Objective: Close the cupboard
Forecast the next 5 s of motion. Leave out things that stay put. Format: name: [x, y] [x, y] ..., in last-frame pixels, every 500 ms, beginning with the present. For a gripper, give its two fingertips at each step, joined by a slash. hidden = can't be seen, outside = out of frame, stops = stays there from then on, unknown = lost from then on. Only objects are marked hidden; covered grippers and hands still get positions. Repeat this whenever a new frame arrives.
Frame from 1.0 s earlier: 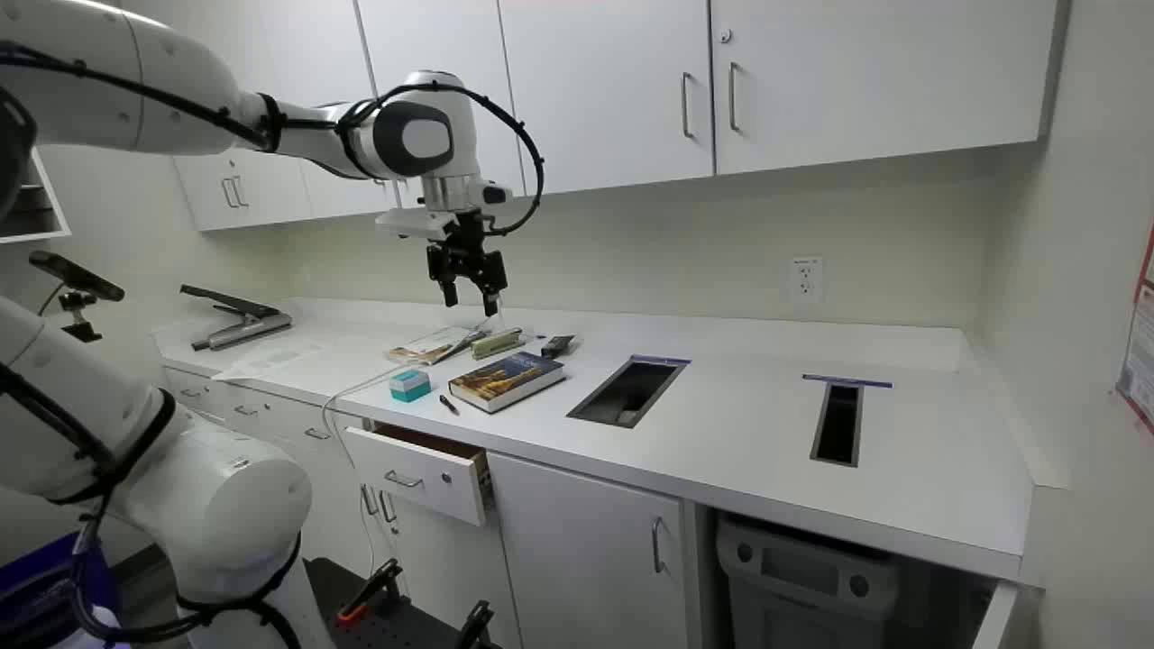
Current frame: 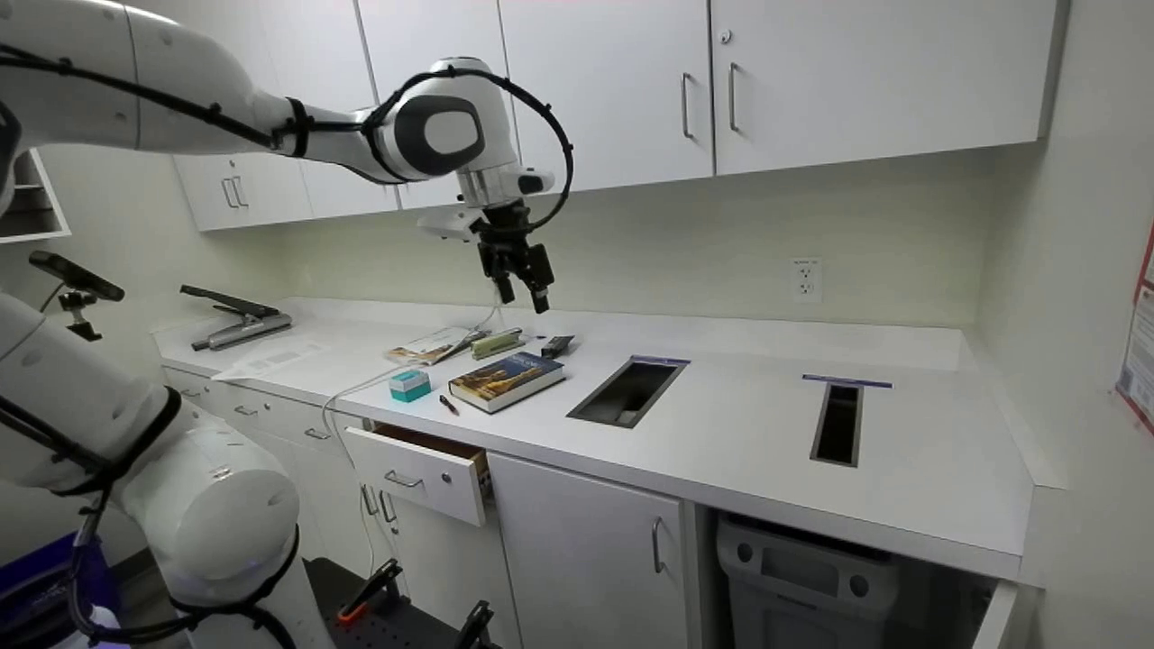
gripper: [542, 310]/[509, 302] [637, 360]/[609, 347] [662, 402]/[634, 389] [687, 437]/[663, 414] [758, 559]/[747, 505] [834, 646]/[832, 578] outside/[857, 584] outside outside outside outside

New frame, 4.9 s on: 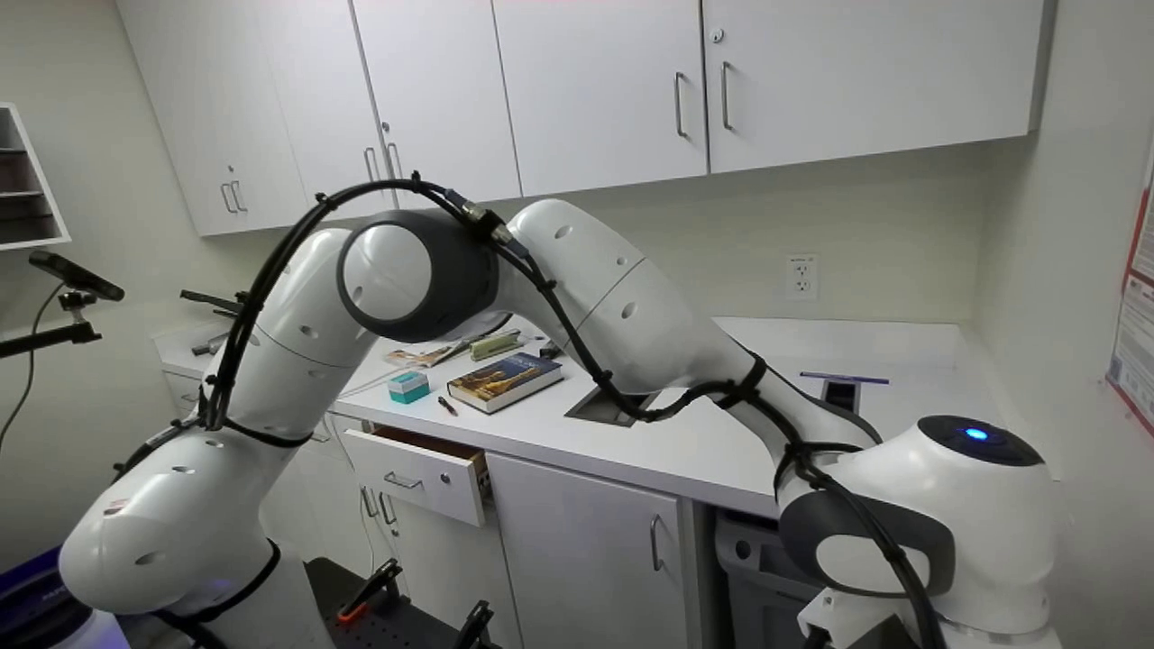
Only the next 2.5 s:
white cupboard door: hidden hidden [956, 620] [833, 611] [835, 604] [838, 593]
gripper: outside outside outside [822, 640]/[822, 639] [800, 613]/[800, 613] [782, 576]/[783, 575]

